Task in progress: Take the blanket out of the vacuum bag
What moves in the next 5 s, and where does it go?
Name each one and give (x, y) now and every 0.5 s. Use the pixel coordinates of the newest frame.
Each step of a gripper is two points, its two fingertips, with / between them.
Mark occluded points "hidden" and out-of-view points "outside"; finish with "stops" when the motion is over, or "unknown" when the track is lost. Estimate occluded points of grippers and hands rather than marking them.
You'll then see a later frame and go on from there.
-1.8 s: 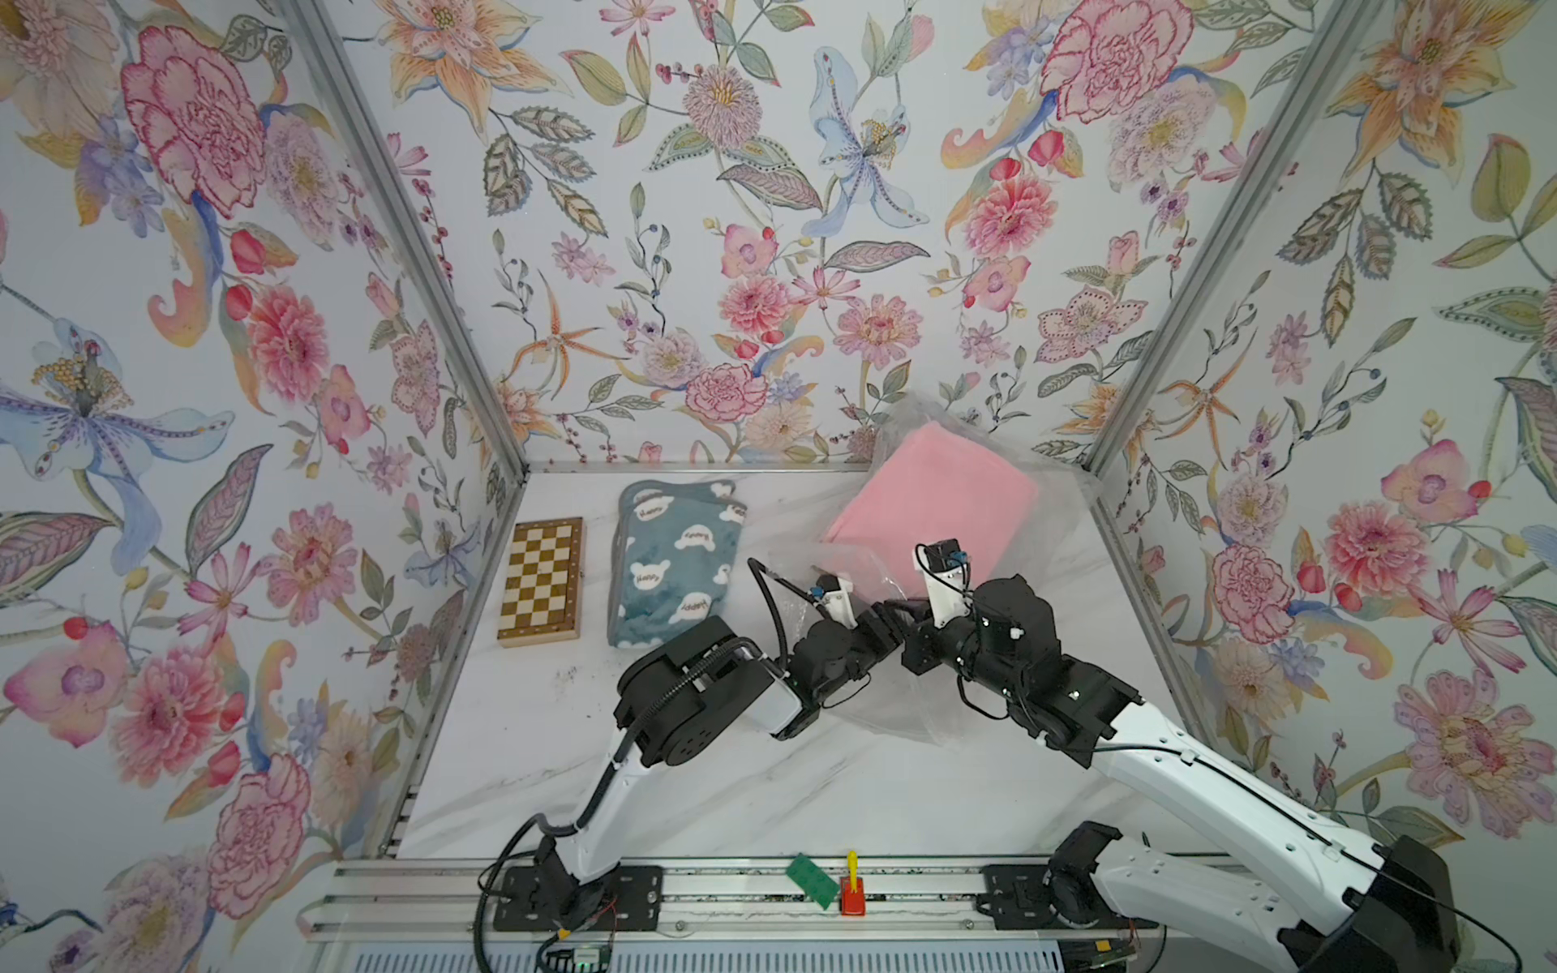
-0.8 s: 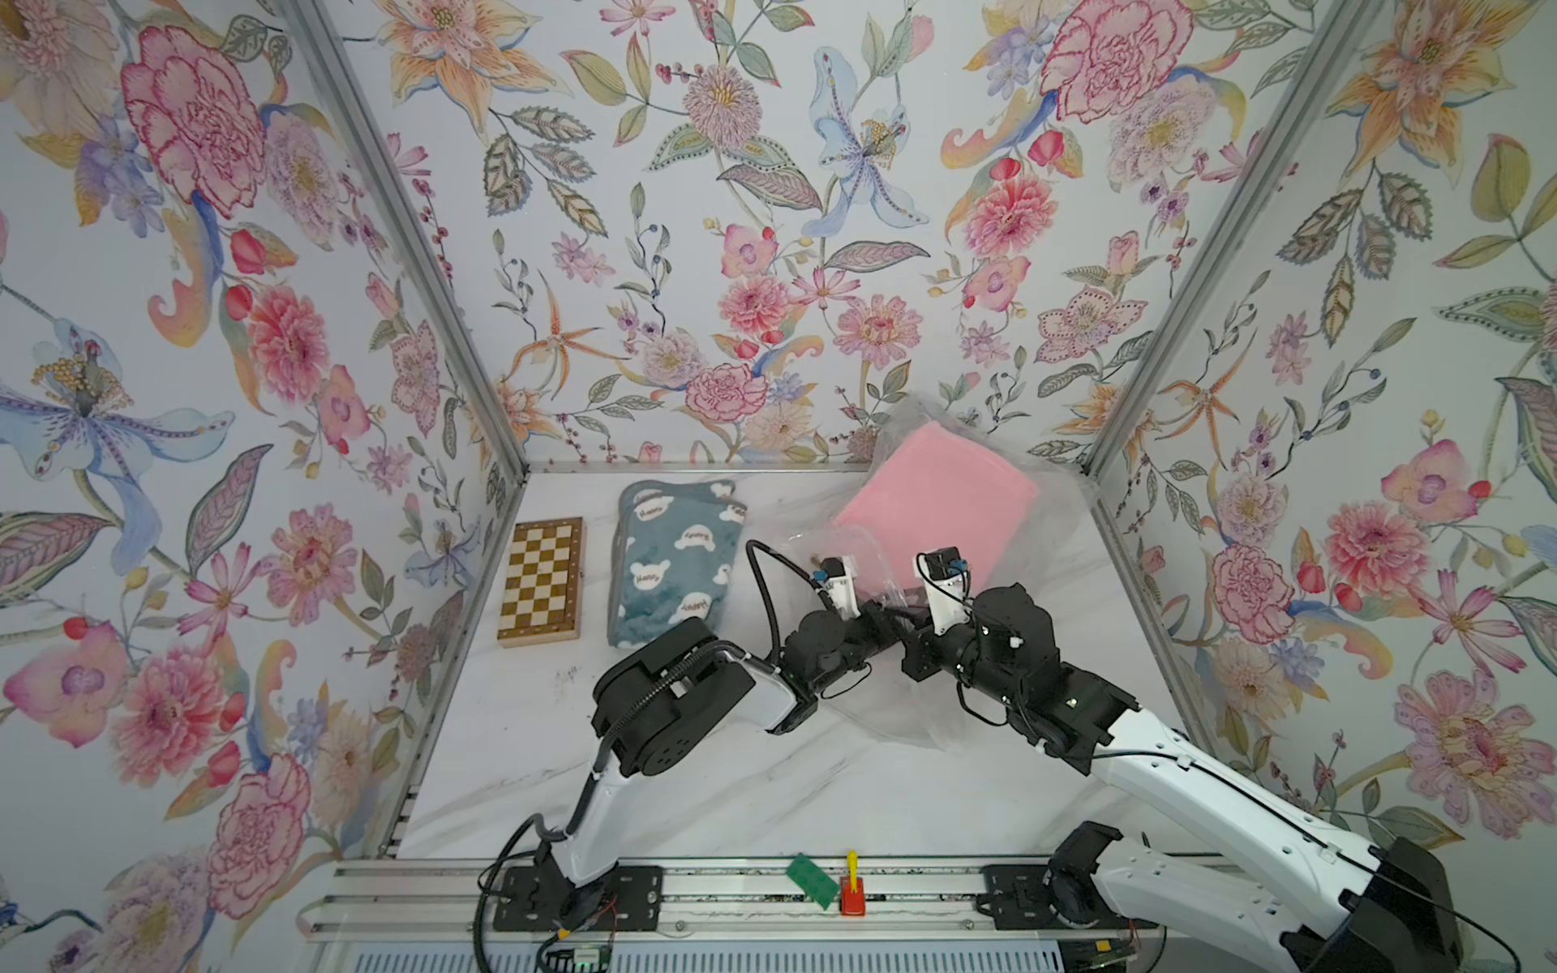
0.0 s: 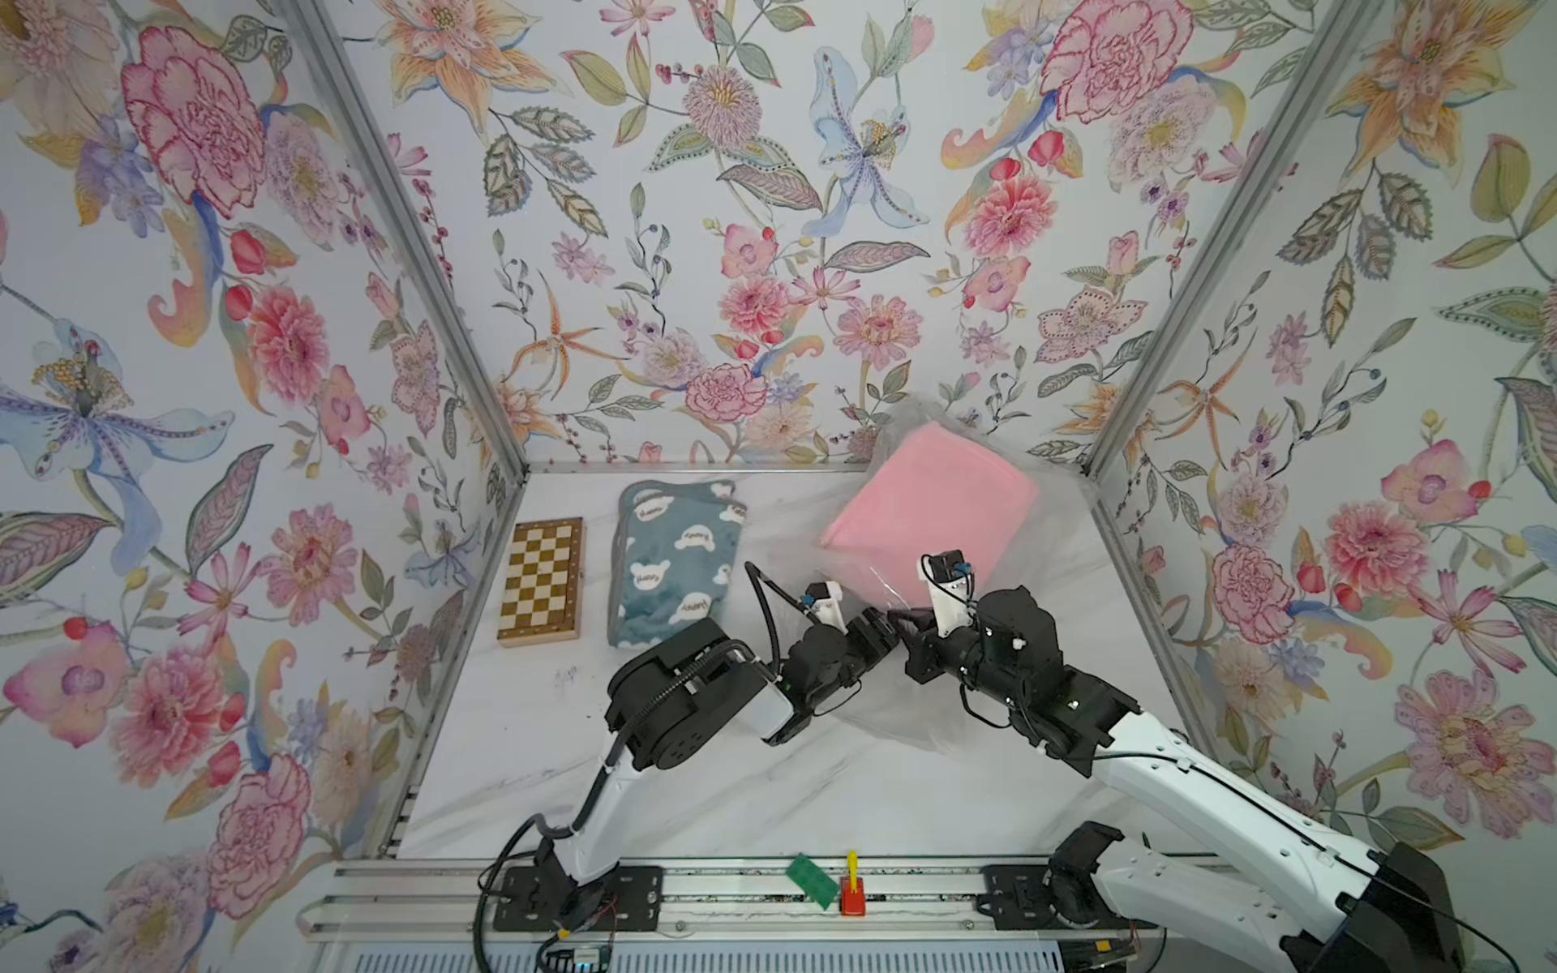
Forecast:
pink blanket: (929, 521) (929, 521) (929, 521) (930, 522) (931, 523) (932, 525) (932, 527) (926, 537) (920, 546) stops
right gripper: (888, 611)/(893, 618) (888, 608)/(893, 615) (878, 608)/(883, 615) (879, 607)/(884, 614) (880, 606)/(885, 613) (895, 591)/(899, 598) (910, 582)/(912, 590) (918, 584)/(920, 592) stops

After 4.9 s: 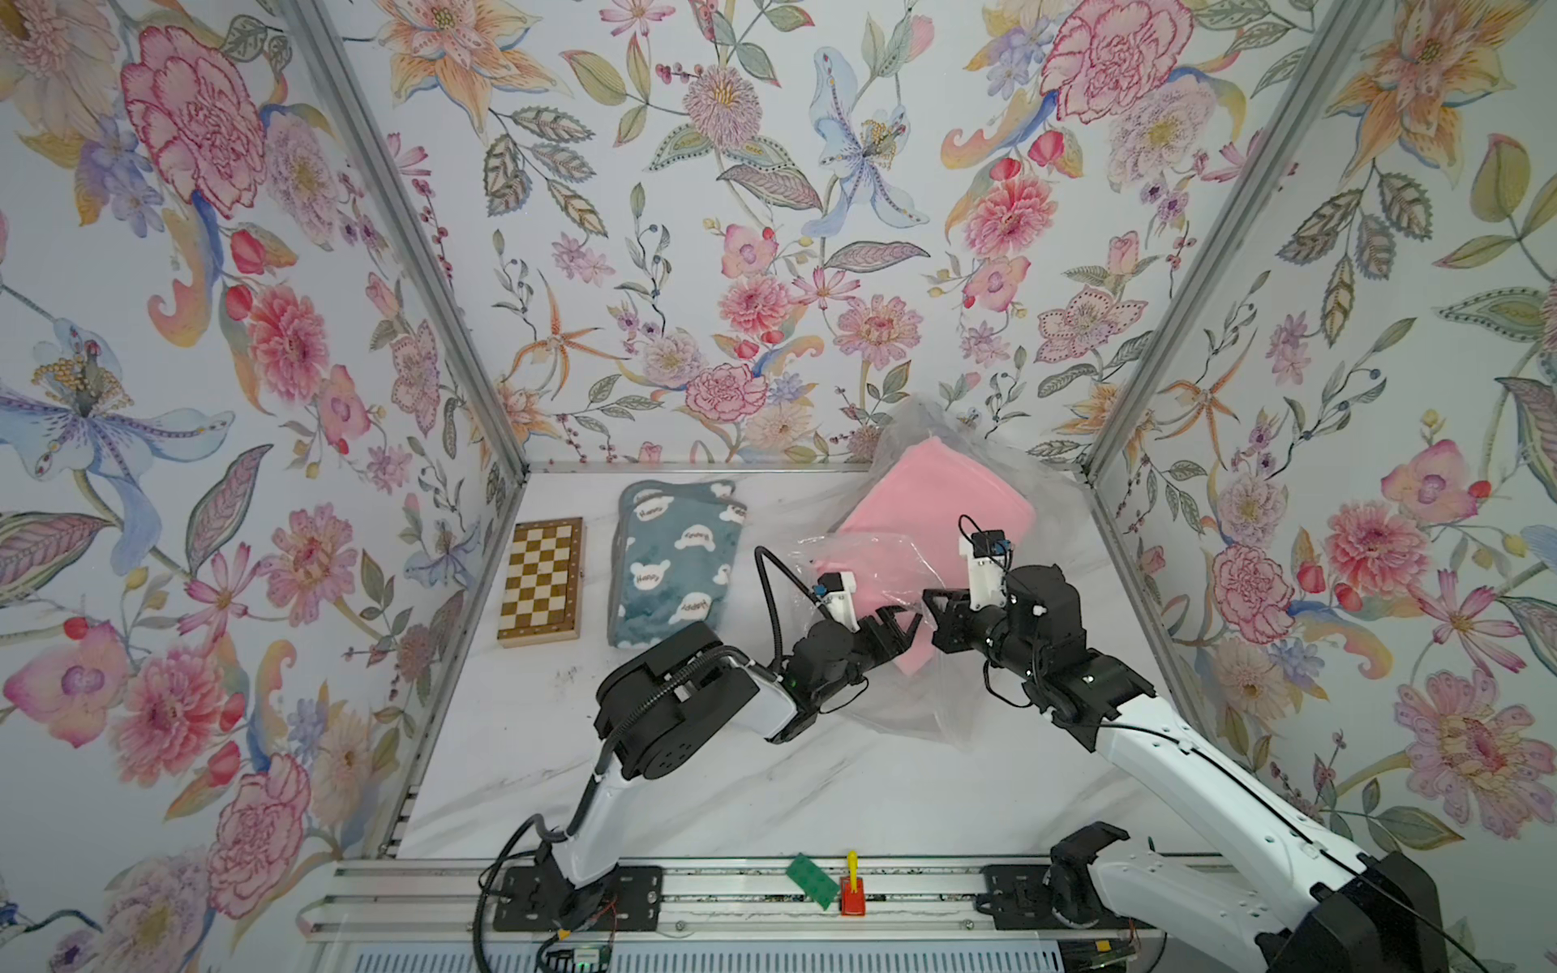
pink blanket: (917, 550) (915, 555) (909, 570) (908, 575) (911, 570) (904, 577) (889, 590) (864, 598) (807, 568) (716, 528) (666, 495)
left gripper: (912, 606)/(922, 615) (898, 615)/(903, 625) (892, 632)/(896, 642) (900, 633)/(905, 642) (911, 619)/(916, 627) (906, 607)/(911, 616) (878, 585)/(883, 595) (844, 539)/(851, 549) (777, 488)/(787, 498) (696, 449)/(706, 461) (654, 418)/(663, 431)

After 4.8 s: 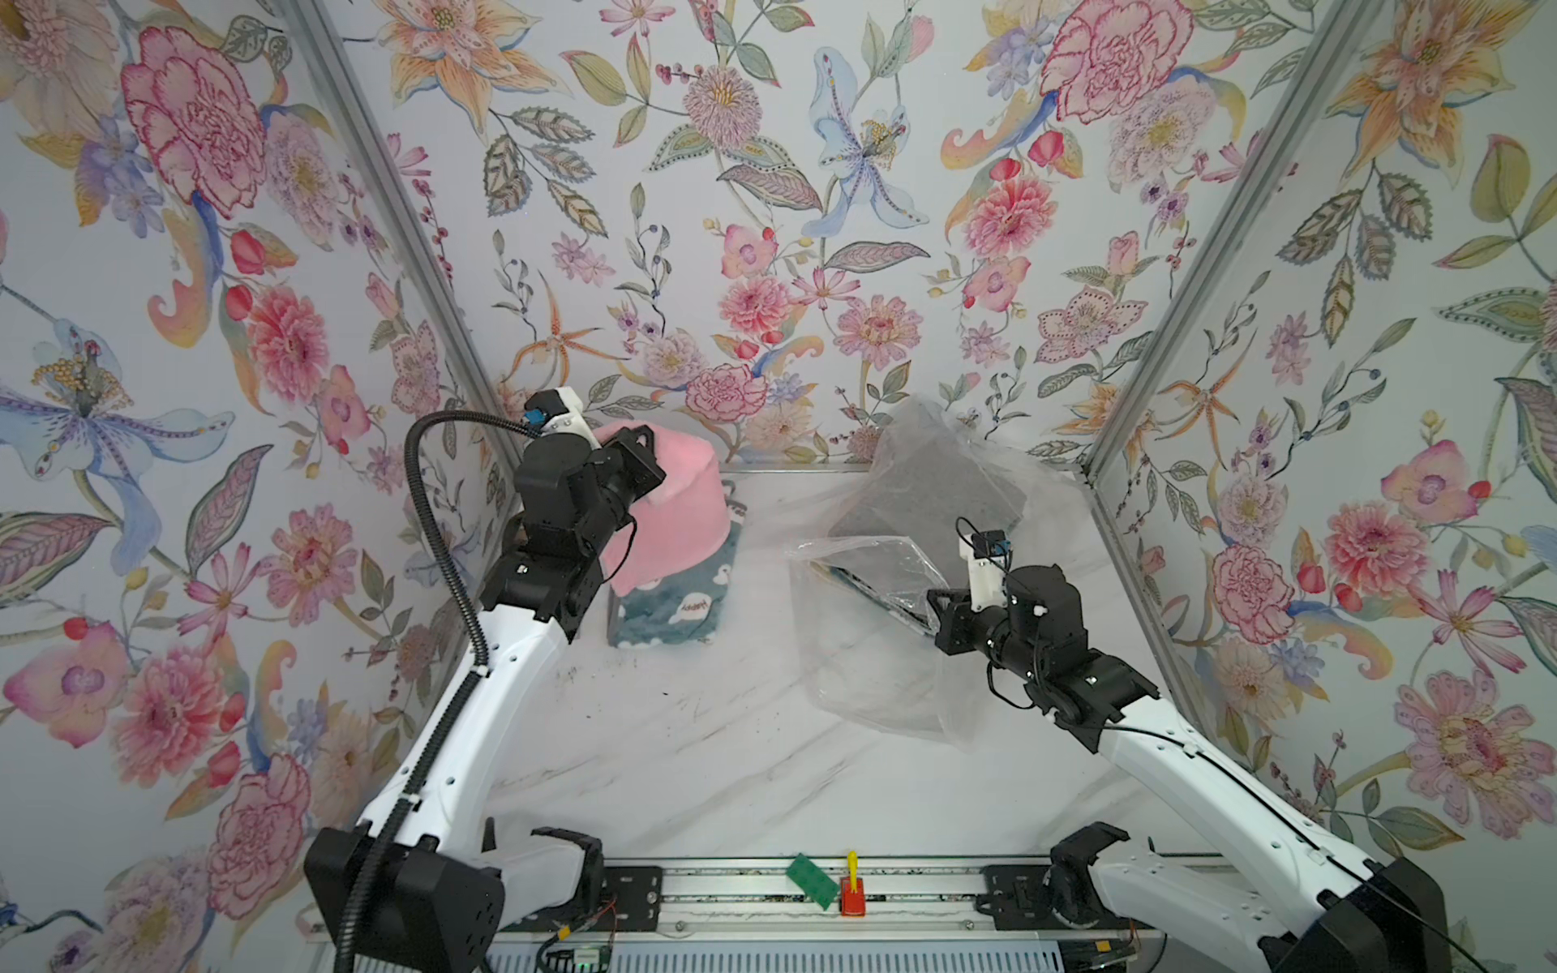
pink blanket: (662, 504) (672, 481) (679, 457) (674, 438) (674, 443) (674, 464) (676, 489) (681, 508) (686, 530) (686, 548) (693, 578)
left gripper: (647, 426)/(657, 438) (665, 407)/(672, 421) (676, 384)/(684, 399) (679, 370)/(686, 384) (676, 382)/(684, 396) (683, 413)/(691, 428) (689, 448)/(696, 462) (701, 486)/(705, 499) (703, 525)/(708, 535) (724, 565)/(727, 573) (728, 593)/(730, 602)
right gripper: (927, 589)/(929, 596) (926, 591)/(928, 599) (922, 596)/(925, 603) (903, 586)/(905, 594) (876, 586)/(878, 594) (888, 590)/(890, 597) (895, 596)/(898, 603) stops

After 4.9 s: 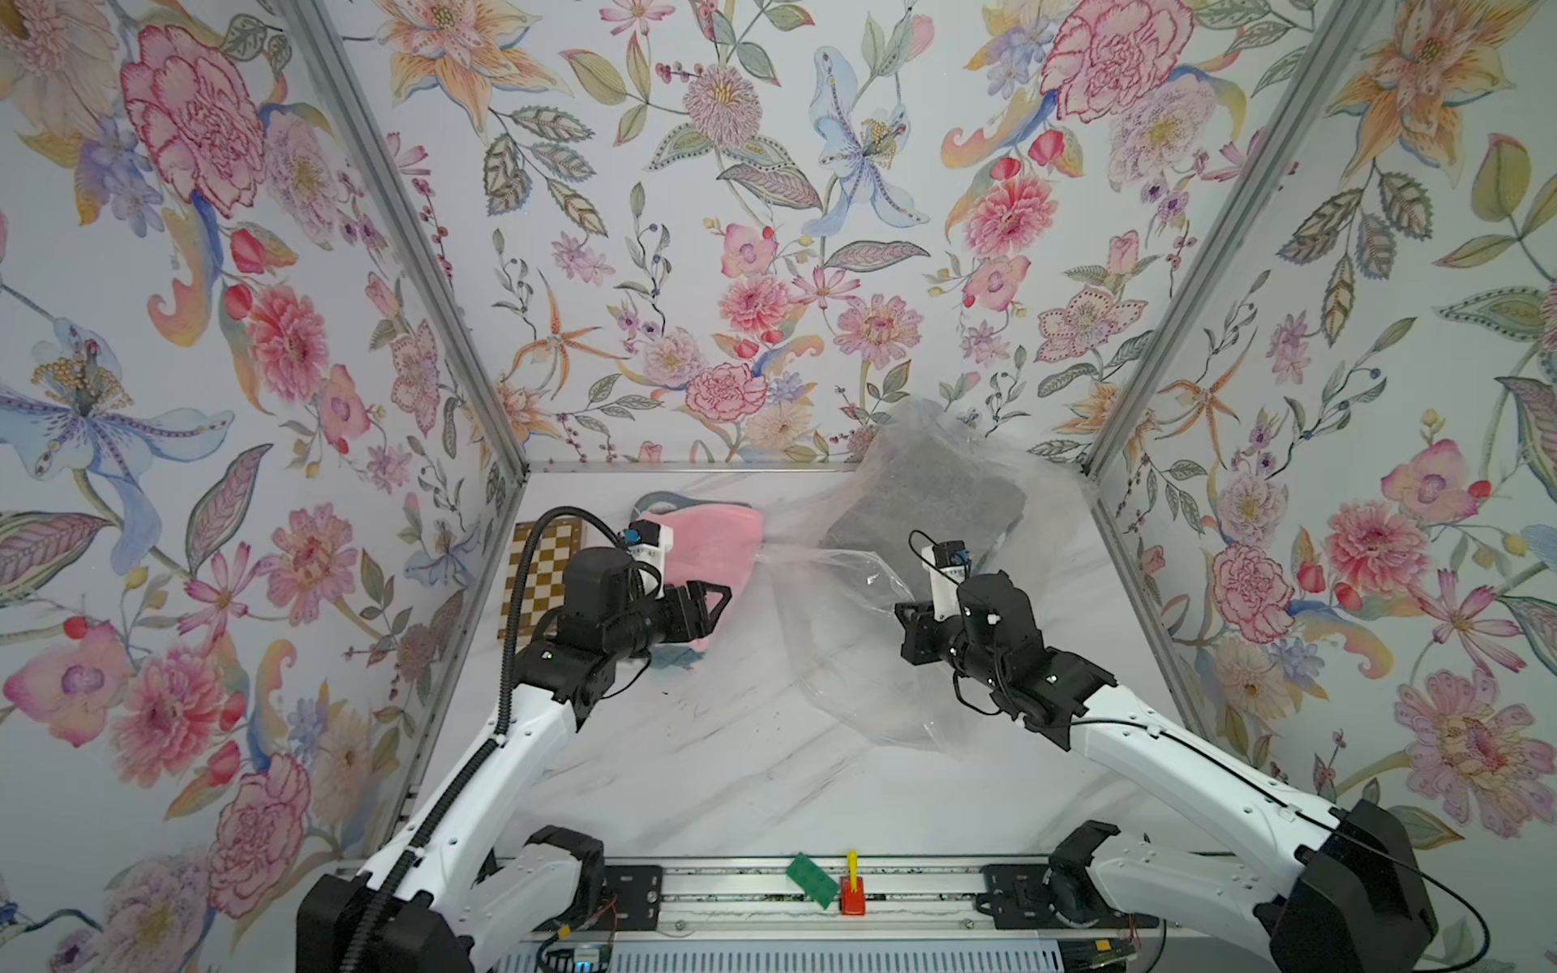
pink blanket: (693, 574) (693, 594) (693, 606) (692, 609) (691, 611) (692, 611) (693, 610) (687, 603) stops
left gripper: (727, 586)/(730, 596) (732, 620)/(732, 628) (749, 705)/(749, 713) (692, 634)/(693, 656) (662, 586)/(664, 620) (666, 589)/(670, 613) (669, 587)/(673, 602) (664, 559)/(667, 572) (657, 522)/(660, 539) (657, 512)/(662, 537) (657, 503)/(664, 536)

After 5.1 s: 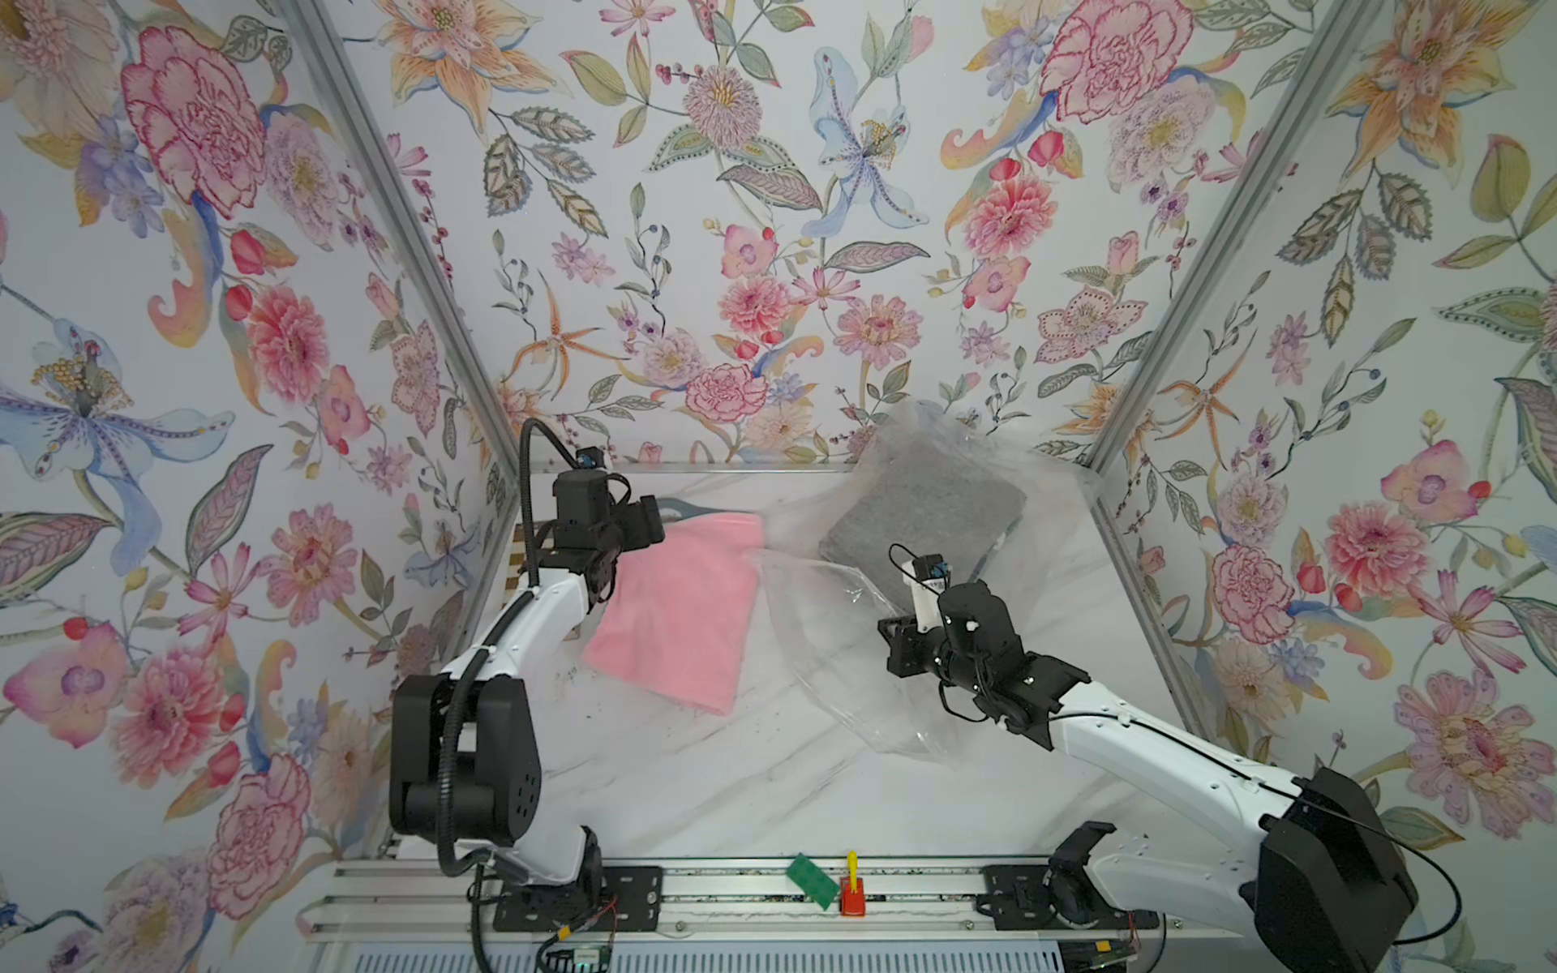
left gripper: (657, 501)/(664, 535) (661, 509)/(667, 540) (662, 507)/(667, 533) (658, 488)/(664, 506) (654, 472)/(666, 485) (644, 481)/(673, 481) (662, 547)/(693, 538) (658, 533)/(687, 523) (663, 515)/(684, 513) (662, 507)/(680, 511) (675, 535)/(687, 546)

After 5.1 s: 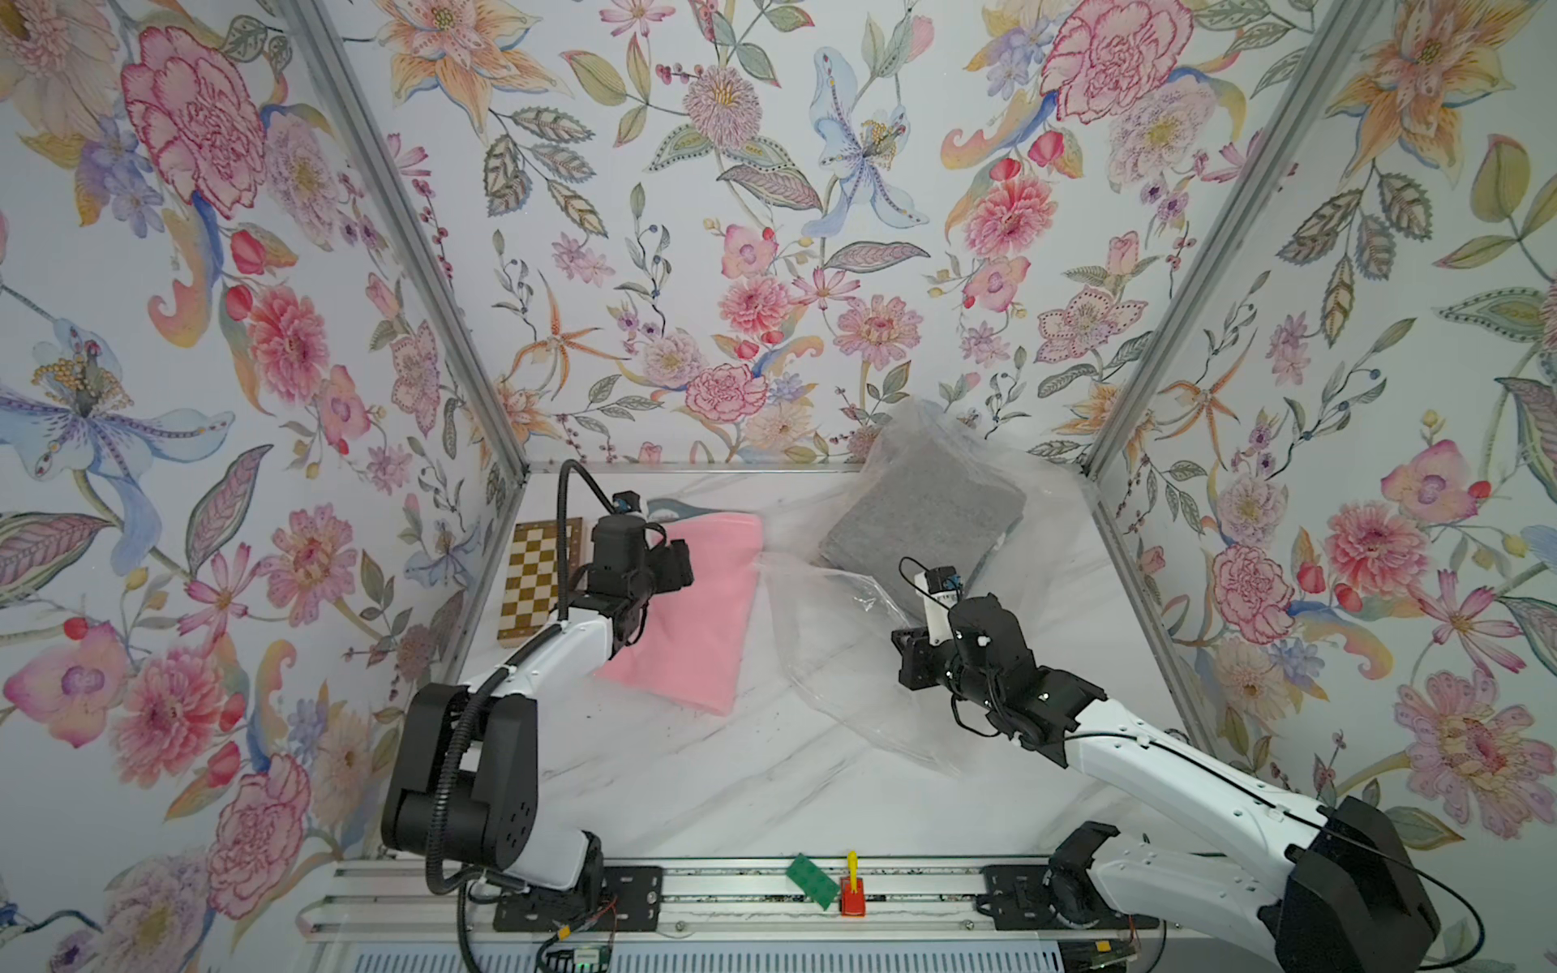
pink blanket: (676, 608) (681, 596) (689, 555) stops
teal blanket with white bear pattern: (674, 586) (676, 579) (684, 547) stops
left gripper: (679, 542)/(689, 555) (701, 579)/(708, 591) (708, 530)/(718, 550) (672, 555)/(684, 581) (730, 587)/(734, 623) (791, 614)/(790, 653) (864, 617)/(872, 632) (892, 610)/(906, 624) (908, 606)/(923, 621) (920, 603)/(934, 617) (926, 601)/(940, 616)

